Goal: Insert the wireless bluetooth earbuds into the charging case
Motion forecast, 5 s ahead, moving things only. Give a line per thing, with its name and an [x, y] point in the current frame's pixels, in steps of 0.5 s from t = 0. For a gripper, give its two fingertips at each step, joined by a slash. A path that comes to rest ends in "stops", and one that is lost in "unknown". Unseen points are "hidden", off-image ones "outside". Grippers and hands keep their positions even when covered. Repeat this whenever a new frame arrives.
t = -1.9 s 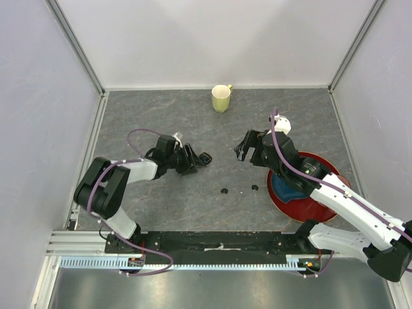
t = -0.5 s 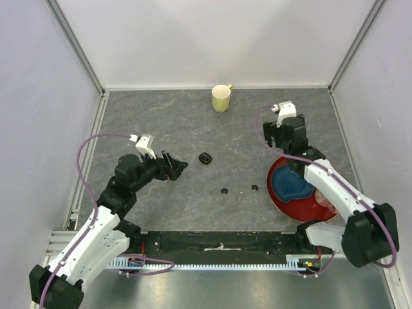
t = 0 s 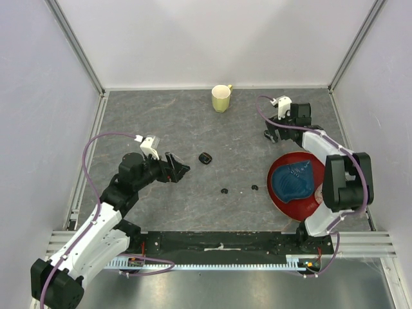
black charging case: [268, 135] [268, 135] [266, 135] [254, 135] [233, 141] [221, 157] [219, 163] [219, 162] [217, 160] [210, 158] [201, 156]
robot's left gripper: [174, 165]/[189, 167] [174, 165]/[189, 167] [174, 166]/[189, 167] [172, 163]/[188, 165] [182, 153]/[195, 156] [197, 151]/[207, 153] [208, 156]/[216, 157] [214, 160]/[219, 160] [217, 159]/[220, 159] [205, 154]/[208, 156] [191, 150]/[194, 154]
robot's right gripper: [272, 136]/[289, 128] [265, 141]/[279, 134] [269, 140]/[274, 137] [256, 135]/[262, 131] [235, 147]/[240, 140] [225, 164]/[228, 156] [221, 168]/[224, 160] [221, 168]/[224, 160] [221, 167]/[225, 159] [220, 158]/[236, 143] [199, 150]/[207, 156]

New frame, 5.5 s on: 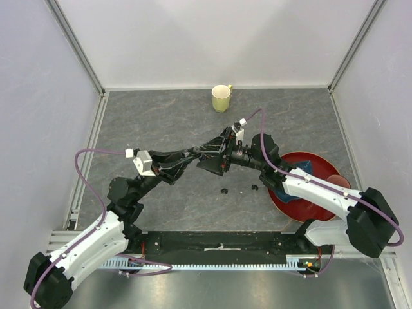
black charging case: [192, 154] [190, 156] [190, 156] [191, 156] [191, 156] [191, 155] [191, 155] [191, 155] [193, 160] [197, 164] [197, 164]
robot's left gripper: [190, 151]/[193, 156] [191, 153]/[194, 158] [192, 152]/[195, 158] [194, 153]/[199, 162] [196, 151]/[200, 159] [197, 151]/[201, 157] [198, 151]/[200, 156] [198, 152]/[200, 156] [196, 157]/[199, 163] [200, 161]/[202, 167] [202, 162]/[204, 168]
robot's right gripper: [195, 150]/[198, 163] [195, 151]/[196, 159] [196, 152]/[196, 159] [196, 152]/[196, 159] [196, 152]/[196, 158] [195, 151]/[196, 158] [195, 151]/[196, 158] [196, 150]/[196, 158] [207, 148]/[214, 143] [205, 166]/[214, 155] [204, 165]/[214, 155]

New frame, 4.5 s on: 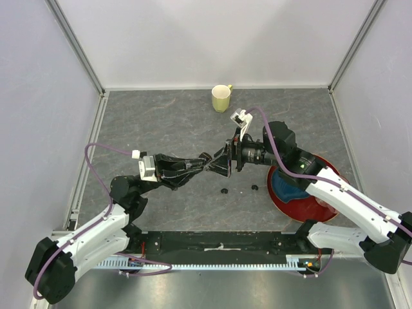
black charging case: [197, 164] [197, 164] [197, 164] [198, 167] [197, 169] [195, 166] [193, 163] [191, 162] stops
robot's right gripper: [205, 167]/[214, 156] [204, 165]/[214, 155] [203, 162]/[213, 153] [202, 157]/[212, 149] [207, 149]/[218, 140] [195, 160]/[203, 160] [194, 161]/[197, 165] [194, 161]/[195, 165] stops

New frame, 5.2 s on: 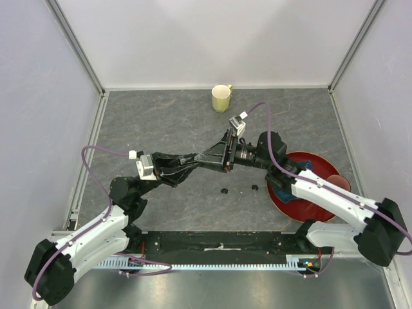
robot's left gripper: [197, 156]/[200, 162] [198, 156]/[201, 162] [202, 158]/[204, 164] [203, 160]/[204, 166] [203, 164]/[205, 171] [201, 166]/[202, 172] stops
robot's right gripper: [195, 158]/[199, 163] [199, 157]/[210, 152] [200, 161]/[213, 156] [200, 162]/[212, 157] [200, 154]/[211, 151] [218, 139]/[231, 136] [246, 165]/[255, 166] [255, 180]/[261, 180] [257, 181]/[261, 181] [255, 183]/[259, 183] [254, 183]/[259, 184]

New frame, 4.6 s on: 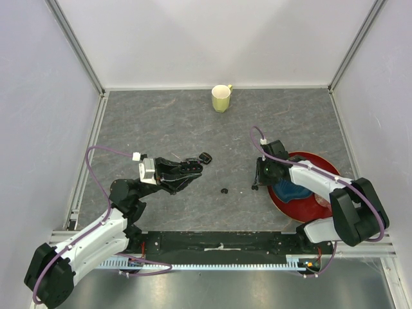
black earbud: [255, 187] [255, 187] [254, 188] [253, 189] [253, 191] [246, 182] [237, 172] [228, 163] [214, 169] [209, 169] [205, 170]
robot's left gripper: [199, 167]/[201, 173] [199, 167]/[201, 173] [199, 166]/[201, 172] [200, 166]/[201, 172] [200, 167]/[202, 172] [200, 166]/[202, 172] [200, 166]/[201, 172] [202, 168]/[203, 174] [204, 170]/[204, 177] stops
robot's right gripper: [255, 184]/[259, 184] [254, 184]/[258, 184] [253, 185]/[257, 185] [252, 186]/[254, 186] [254, 188]/[254, 188] [248, 178]/[248, 178] [239, 155]/[239, 155] [230, 159]/[230, 159] [216, 165]/[216, 165] [209, 166]/[209, 166] [205, 167]/[205, 167]

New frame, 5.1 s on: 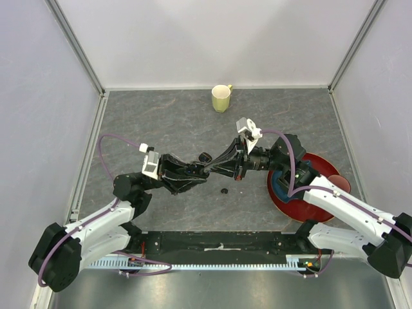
robot's left gripper: [206, 172]/[206, 179] [208, 173]/[207, 180] [206, 173]/[206, 179] [204, 171]/[204, 178] [202, 170]/[203, 177] [199, 170]/[200, 177] stops
robot's right gripper: [204, 167]/[204, 167] [204, 167]/[204, 167] [204, 169]/[204, 169] [206, 170]/[207, 167] [208, 164]/[209, 161] [221, 145]/[232, 138] [235, 168]/[242, 169] [231, 182]/[236, 182] [229, 182]/[235, 183] [228, 184]/[233, 184] [225, 187]/[229, 188]

